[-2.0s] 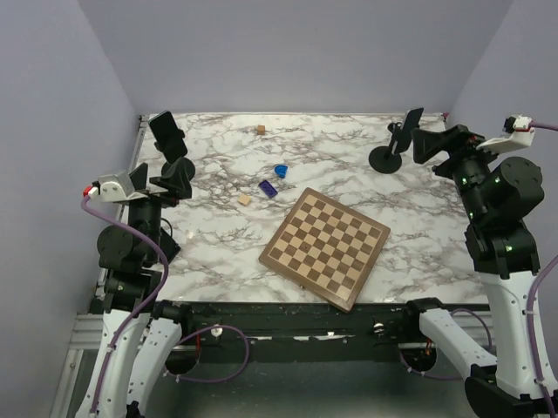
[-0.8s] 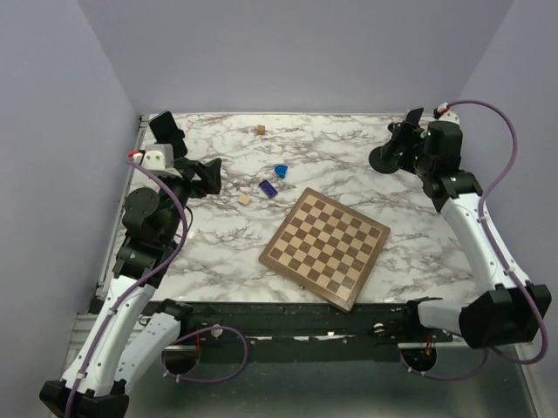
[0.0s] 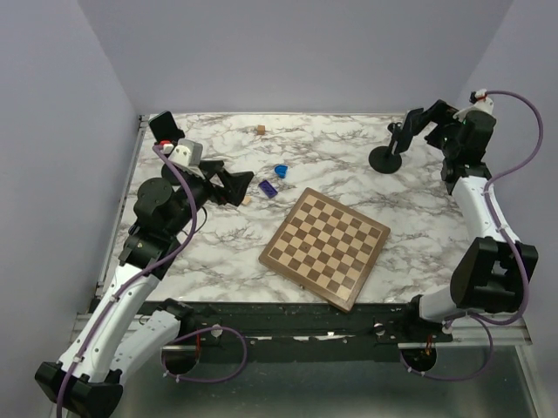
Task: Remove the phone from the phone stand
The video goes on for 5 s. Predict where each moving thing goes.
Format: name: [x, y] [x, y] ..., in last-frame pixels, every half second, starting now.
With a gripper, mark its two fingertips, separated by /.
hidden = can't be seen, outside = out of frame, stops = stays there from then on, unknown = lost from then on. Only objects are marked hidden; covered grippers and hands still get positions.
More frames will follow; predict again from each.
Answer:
black smartphone: [408, 131] [408, 131] [407, 131] [407, 131] [405, 131] [405, 133] [405, 138] [399, 141] [390, 143] [387, 144] [385, 144]
black round-base phone stand: [390, 150] [390, 150] [390, 150] [390, 150] [391, 149] [395, 150] [397, 158] [389, 161] [377, 162] stops
robot's left gripper: [227, 162]/[253, 172] [236, 165]/[260, 178] [244, 168]/[268, 182] [249, 169]/[272, 184] [258, 175]/[281, 189] [294, 190]/[313, 200] [343, 168]/[355, 175] [364, 158]/[374, 169] [375, 153]/[383, 162] [369, 143]/[378, 153] [362, 160]/[371, 166]
robot's right gripper: [413, 117]/[436, 128] [402, 120]/[422, 126] [399, 117]/[418, 119] [399, 113]/[416, 114] [399, 117]/[419, 125] [398, 129]/[419, 137] [396, 133]/[418, 140] [389, 134]/[410, 140] [381, 135]/[400, 140] [378, 137]/[402, 144] [380, 135]/[405, 143]

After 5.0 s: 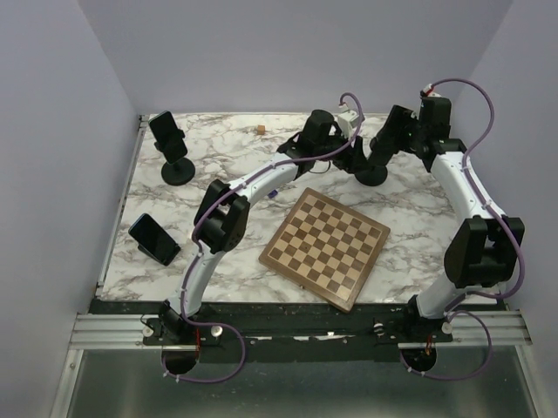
robot's left gripper: [362, 160]/[371, 167] [363, 154]/[371, 160] [371, 140]/[379, 145] [370, 142]/[378, 146] [361, 152]/[370, 155] [367, 138]/[375, 140] [370, 138]/[375, 140] [365, 146]/[375, 149] [366, 145]/[375, 148] stops
robot's right gripper: [380, 135]/[405, 143] [379, 131]/[401, 137] [376, 131]/[398, 136] [376, 130]/[398, 133] [373, 130]/[395, 133] [371, 131]/[393, 132] [371, 130]/[393, 132] [370, 129]/[392, 131] stops

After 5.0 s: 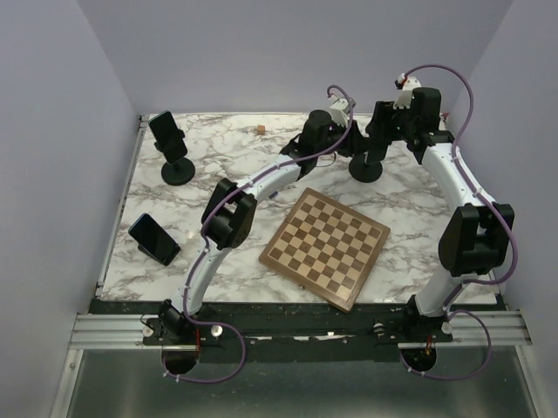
robot's left gripper: [367, 144]/[372, 146] [363, 144]/[368, 145] [362, 145]/[367, 145] [363, 148]/[367, 148] [353, 153]/[353, 153] [358, 153]/[370, 156] [368, 135]/[379, 139] [370, 145]/[377, 147] [372, 145]/[379, 148] [373, 146]/[378, 148] [371, 151]/[375, 152]

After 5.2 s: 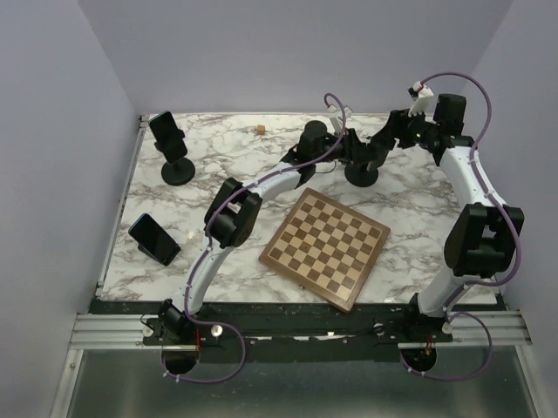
robot's left gripper: [371, 153]/[375, 154] [374, 154]/[377, 155] [357, 147]/[370, 152] [369, 140]/[379, 145] [372, 145]/[378, 148] [373, 147]/[378, 150] [374, 148]/[379, 150] [370, 150]/[374, 152] [369, 151]/[373, 152] [362, 161]/[362, 161] [358, 174]/[358, 174]
robot's right gripper: [375, 138]/[392, 134] [377, 139]/[394, 135] [375, 138]/[395, 138] [375, 138]/[395, 139] [375, 139]/[395, 141] [375, 138]/[395, 139] [376, 137]/[396, 139] [373, 140]/[391, 138] [374, 143]/[389, 139] [370, 142]/[383, 141] [375, 130]/[391, 132]

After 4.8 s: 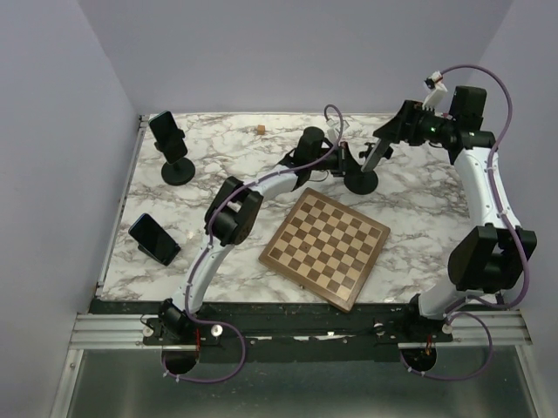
black smartphone: [378, 152] [368, 154] [329, 171] [262, 214] [239, 254] [242, 264] stops
robot's left gripper: [364, 171]/[364, 171] [338, 160]/[343, 161] [266, 156]/[286, 161] [160, 156]/[195, 155] [141, 167]/[176, 162] [147, 165]/[182, 161] [150, 165]/[184, 160] [156, 163]/[190, 160] [155, 163]/[189, 160] [153, 163]/[186, 159] [150, 165]/[183, 160]
robot's right gripper: [375, 133]/[389, 134] [369, 130]/[386, 134] [326, 149]/[344, 154] [248, 197]/[269, 199] [219, 244]/[241, 242] [230, 252]/[252, 252] [228, 248]/[250, 250] [227, 247]/[251, 250] [228, 247]/[255, 245] [224, 252]/[235, 248] [210, 269]/[220, 264]

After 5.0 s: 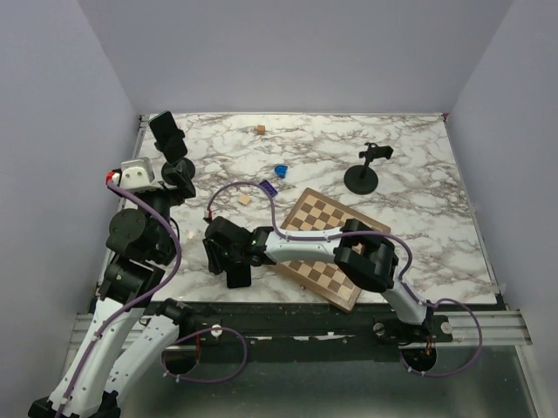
robot's left gripper: [150, 165]/[183, 160] [150, 165]/[183, 160] [151, 164]/[184, 159] [155, 164]/[189, 158] [172, 185]/[203, 176] [152, 224]/[178, 206] [139, 245]/[156, 221] [136, 239]/[152, 215] [136, 238]/[153, 215] [137, 240]/[152, 221] [133, 240]/[149, 221]
robot's right gripper: [210, 270]/[220, 264] [216, 271]/[226, 266] [212, 252]/[233, 240] [268, 214]/[292, 210] [288, 207]/[311, 204] [289, 212]/[311, 207] stops

